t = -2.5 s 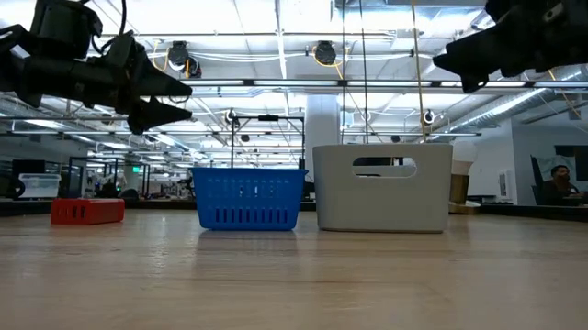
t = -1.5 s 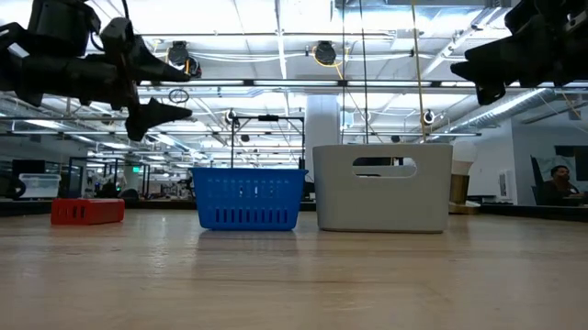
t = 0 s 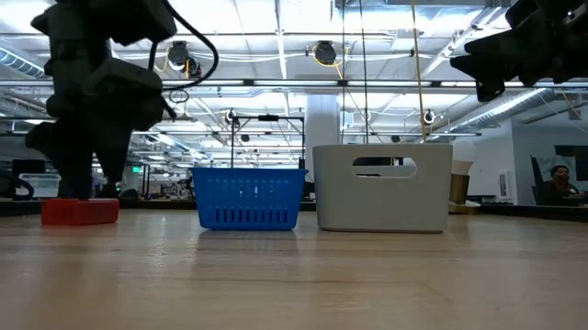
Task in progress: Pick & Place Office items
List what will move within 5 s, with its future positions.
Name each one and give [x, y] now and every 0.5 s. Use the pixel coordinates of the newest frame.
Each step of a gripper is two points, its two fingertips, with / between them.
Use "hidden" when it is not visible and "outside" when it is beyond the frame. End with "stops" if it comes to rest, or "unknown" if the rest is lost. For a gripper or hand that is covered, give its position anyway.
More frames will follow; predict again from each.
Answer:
red box: [80, 212] [62, 209] [61, 209] [61, 209] [61, 209] [69, 209] [86, 205] [127, 173] [200, 95] [258, 38] [300, 23]
robot's left gripper: [81, 200]/[109, 186] [51, 180]/[82, 183] [52, 156]/[76, 168] [20, 196]/[40, 211] [40, 213]/[56, 225] [47, 215]/[58, 224] [68, 210]/[78, 220] [91, 189]/[103, 194] [204, 94]/[208, 71] [266, 36]/outside [299, 53]/[290, 1]
robot's right gripper: [465, 50]/[453, 63] [464, 51]/[453, 63] [464, 54]/[453, 66] [462, 54]/[451, 66] [462, 54]/[451, 66] [462, 54]/[451, 66] [462, 54]/[451, 66] [462, 55]/[451, 67] [462, 55]/[451, 67] [437, 62]/[427, 73] [411, 46]/[397, 61]

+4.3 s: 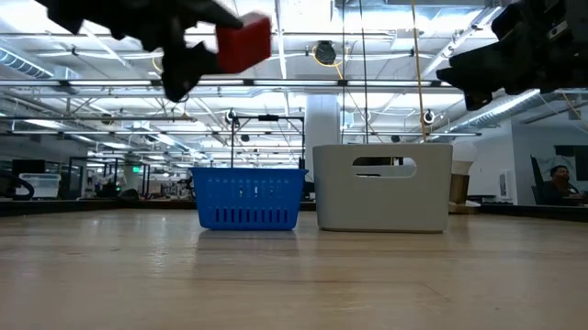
red box: [244, 43] [279, 30] [330, 12] [332, 10] [333, 16] [334, 19] [338, 21] [356, 19] [374, 16] [380, 28] [371, 80]
robot's left gripper: [241, 67]/[241, 31] [278, 56]/[271, 10] [328, 39]/outside [331, 44]/outside [330, 49]/outside [330, 49]/outside [330, 50]/outside [319, 21]/outside [266, 41]/[260, 4] [220, 60]/[215, 34] [190, 80]/[187, 55]
robot's right gripper: [450, 62]/[440, 73] [424, 57]/[413, 67] [391, 16]/[366, 41] outside/[331, 25] [353, 2]/[327, 25] [346, 11]/[333, 21] [346, 20]/[334, 29] [366, 14]/[352, 25] [387, 11]/[373, 23] [391, 21]/[376, 33] [376, 72]/[371, 81]

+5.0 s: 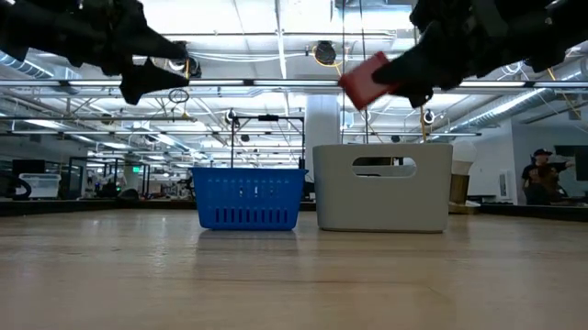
red box: [371, 80] [373, 128] [372, 144] [371, 159] [370, 174] hidden hidden hidden hidden hidden hidden
robot's left gripper: [190, 80]/[187, 55] [187, 99]/[190, 78] [187, 99]/[190, 78] [187, 99]/[190, 78] [187, 99]/[190, 78] [187, 99]/[190, 78] [186, 100]/[191, 78] [186, 100]/[190, 76] [186, 133]/[198, 113] [185, 169]/[204, 161] [213, 182]/[226, 181]
robot's right gripper: [376, 72]/[371, 81] [377, 127]/[376, 130] [358, 154]/[361, 155] [359, 168]/[362, 168] [359, 170]/[363, 170] [357, 168]/[359, 170] [357, 132]/[352, 142] [418, 4]/[398, 26] outside [466, 0]/[446, 19] [466, 0]/[446, 19]

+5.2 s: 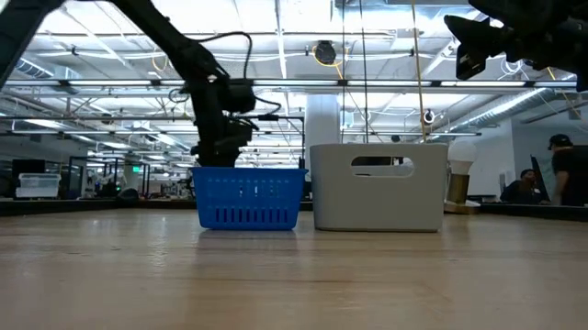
small black box: hidden hidden hidden hidden hidden hidden hidden hidden [246, 106] [243, 96] [242, 62]
robot's left gripper: [219, 187]/[230, 188] [214, 201]/[218, 206] [215, 201]/[216, 204] [220, 203]/[217, 204] [216, 217]/[212, 220] [219, 217]/[217, 221] [221, 219]/[219, 221] [221, 215]/[221, 216] [243, 147]/[244, 143] [243, 102]/[238, 92] [252, 72]/[238, 57]
robot's right gripper: [467, 0]/[446, 19] [466, 9]/[446, 26] [466, 10]/[446, 27] [465, 15]/[445, 33] stops

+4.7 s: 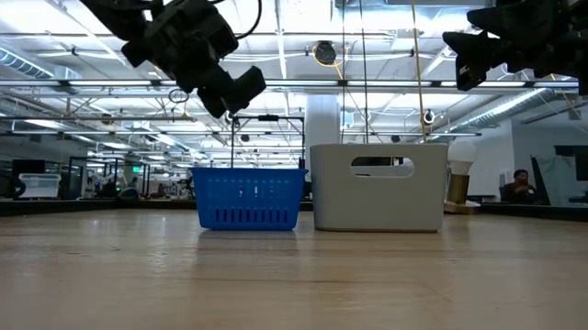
small black box: [242, 90] [242, 44] [244, 81] [248, 118] [253, 153] [253, 164] [256, 161] hidden hidden hidden hidden
robot's left gripper: [245, 103]/[236, 90] [248, 66]/[232, 51] [246, 83]/[233, 71] [247, 135]/[237, 127] [254, 166]/[246, 161] [254, 175]/[248, 172] [255, 175]/[248, 171] [257, 166]/[249, 158] [228, 63]/[214, 46] [179, 9]/outside [166, 49]/[145, 31]

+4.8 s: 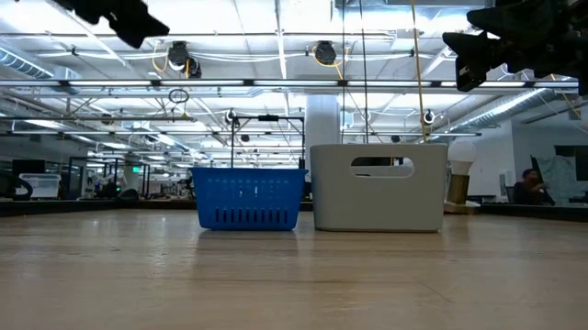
robot's left gripper: [169, 31]/[148, 10] [161, 54]/[140, 36] [146, 57]/[131, 41] [135, 57]/[118, 41] [136, 58]/[121, 42] [143, 66]/[126, 50] [145, 75]/[126, 60] [145, 80]/[126, 67] [145, 76]/[127, 65] stops
robot's right gripper: [465, 17]/[445, 36] [465, 17]/[445, 36] [465, 17]/[445, 36] [465, 17]/[445, 36] [465, 17]/[445, 36] [465, 17]/[445, 36] [465, 17]/[445, 36] [465, 18]/[445, 36] [462, 23]/[445, 40] [483, 10]/[464, 26] [482, 15]/[465, 31]

